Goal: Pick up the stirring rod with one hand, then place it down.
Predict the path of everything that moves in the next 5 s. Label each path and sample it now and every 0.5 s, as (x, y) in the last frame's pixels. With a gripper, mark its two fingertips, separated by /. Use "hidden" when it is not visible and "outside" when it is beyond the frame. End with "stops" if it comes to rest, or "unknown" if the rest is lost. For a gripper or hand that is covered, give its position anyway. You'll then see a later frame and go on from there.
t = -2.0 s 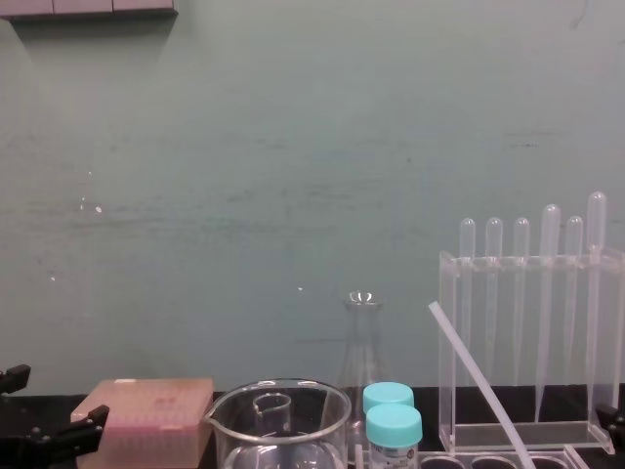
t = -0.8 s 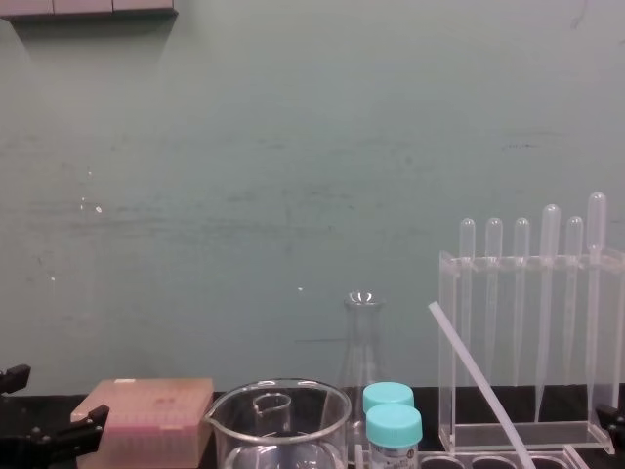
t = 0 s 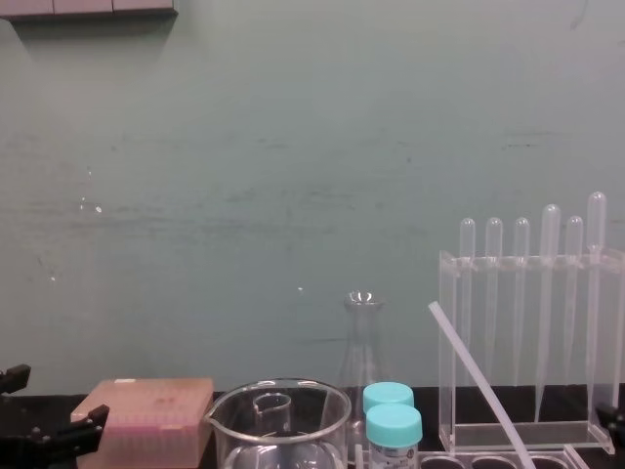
white plastic stirring rod: (494, 406) (494, 406) (494, 406) (494, 406) (494, 406) (494, 406) (494, 406) (495, 405) (507, 388) (535, 346) (563, 304)
right black gripper: (601, 414)/(623, 376) (568, 267)/(623, 230) (458, 296)/(515, 243) (408, 339)/(461, 290) (404, 362)/(455, 321) (405, 362)/(454, 322) (411, 356)/(450, 327) (424, 349)/(443, 333) (446, 324)/(454, 316) (481, 271)/(490, 262) (515, 218)/(527, 208)

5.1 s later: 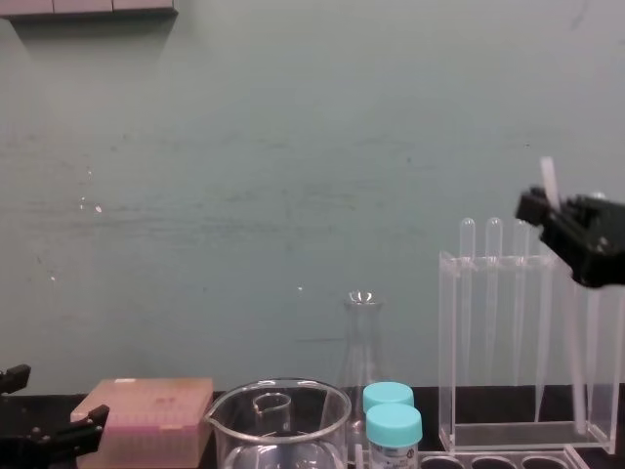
white plastic stirring rod: (568, 295) (578, 304) stops
right black gripper: (522, 207)/(534, 197) (531, 217)/(543, 207) stops

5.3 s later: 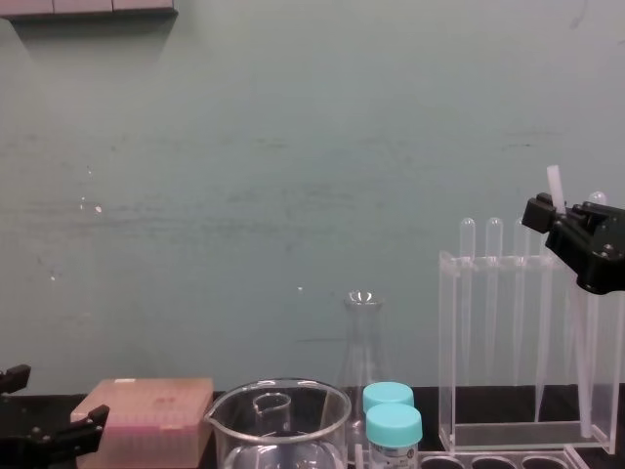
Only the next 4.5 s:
white plastic stirring rod: (575, 301) (547, 301) (532, 329) (524, 359) (522, 381) (517, 399) (503, 403) (494, 405) stops
right black gripper: (528, 213)/(540, 204) (501, 209)/(514, 198) (484, 241)/(497, 230) (473, 278)/(484, 267) (466, 307)/(476, 297) (457, 332)/(470, 318) (445, 335)/(474, 305) (458, 301)/(504, 259) (530, 332)/(588, 291) (567, 387)/(623, 348)

